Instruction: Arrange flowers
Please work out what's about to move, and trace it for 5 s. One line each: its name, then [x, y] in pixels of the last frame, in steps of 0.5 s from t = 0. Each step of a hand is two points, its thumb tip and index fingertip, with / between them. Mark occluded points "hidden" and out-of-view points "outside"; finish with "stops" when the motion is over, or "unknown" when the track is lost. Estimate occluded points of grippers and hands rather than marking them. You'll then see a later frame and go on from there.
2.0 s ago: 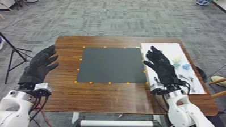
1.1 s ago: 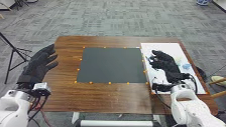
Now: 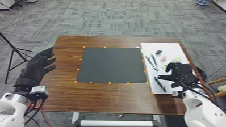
right: [158, 77]/[166, 70] [156, 82]/[163, 78] [156, 86]/[163, 81] [156, 88]/[161, 83] [154, 84]/[157, 80] [152, 83]/[157, 78] [153, 84]/[159, 79] [154, 86]/[162, 80] [154, 90]/[161, 85] [155, 90]/[156, 85] [150, 85]/[152, 80]

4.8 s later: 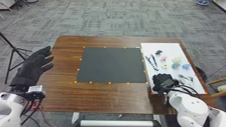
left: [53, 65]/[53, 58] [52, 65]/[52, 57] [53, 62]/[53, 54] [53, 63]/[53, 56] [53, 64]/[54, 56] [53, 64]/[54, 57] [54, 62]/[55, 54] [56, 52]/[57, 45] [61, 48]/[62, 40] [66, 46]/[67, 38] [67, 45]/[69, 37]
right: [153, 89]/[155, 84] [146, 79]/[148, 75] [139, 62]/[148, 55] [142, 79]/[148, 70] [145, 86]/[147, 79] [141, 83]/[143, 77] [126, 70]/[128, 64] [97, 74]/[97, 68] [90, 74]/[90, 68] [89, 74]/[89, 68] [87, 79]/[85, 74]

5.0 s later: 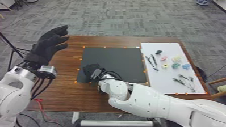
branched green sprig: [185, 83] [185, 83] [185, 83] [185, 83] [185, 83] [185, 83] [185, 83] [185, 82] [185, 81] [165, 71] [139, 59]
left: [67, 45]/[69, 37] [67, 45]/[69, 37] [65, 46]/[66, 38] [63, 47]/[64, 39] [61, 49]/[61, 41] [57, 54]/[58, 47] [55, 57]/[56, 49] [54, 58]/[55, 50] [53, 58]/[54, 51] [52, 58]/[53, 50] [51, 57]/[51, 49]
right: [87, 79]/[85, 74] [88, 78]/[86, 70] [89, 76]/[90, 68] [90, 74]/[93, 65] [103, 70]/[108, 61] [158, 62]/[170, 50] [178, 77]/[189, 69] [185, 85]/[193, 80] [187, 85]/[193, 81] [168, 74]/[172, 70] [143, 60]/[147, 57]

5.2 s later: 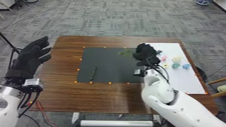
branched green sprig: [129, 54] [109, 68] stops
left: [50, 56]/[51, 48] [40, 65]/[39, 56] [45, 64]/[45, 56] [44, 64]/[44, 56] [39, 64]/[37, 55] [35, 68]/[32, 59] [34, 71]/[32, 63] [37, 71]/[34, 63] [38, 71]/[36, 63] stops
right: [133, 55]/[137, 51] [110, 68]/[114, 64] [108, 71]/[111, 66] [102, 70]/[108, 65] [110, 59]/[109, 49] [105, 71]/[97, 62] [101, 81]/[93, 74] [105, 79]/[101, 73] [106, 78]/[102, 72] [107, 74]/[102, 68] [107, 75]/[104, 70]

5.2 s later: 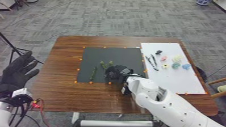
branched green sprig: [109, 69] [108, 72] [111, 72] [114, 70] [112, 74] [111, 74] [111, 74] [111, 74] [111, 74] stops
right: [107, 77]/[106, 73] [113, 80]/[107, 75] [115, 81]/[109, 75] [116, 81]/[111, 75] [117, 77]/[110, 69] [126, 71]/[119, 64] [132, 77]/[124, 71] [130, 82]/[121, 77] [126, 85]/[118, 81] [124, 84]/[116, 80] [126, 80]/[120, 76]

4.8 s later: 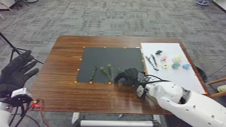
V-shaped dark green stem: [152, 62] [152, 62] [152, 62] [152, 62] [152, 62] [152, 62] [152, 62] [151, 63] [142, 67] [133, 71] [130, 72]
right: [123, 83]/[115, 80] [131, 75]/[128, 71] [139, 67]/[142, 62] [147, 58]/[155, 53] [148, 61]/[156, 56] [150, 64]/[157, 59] [152, 66]/[156, 61] [149, 68]/[151, 63] [138, 73]/[139, 68] [130, 77]/[130, 71] [128, 78]/[128, 71]

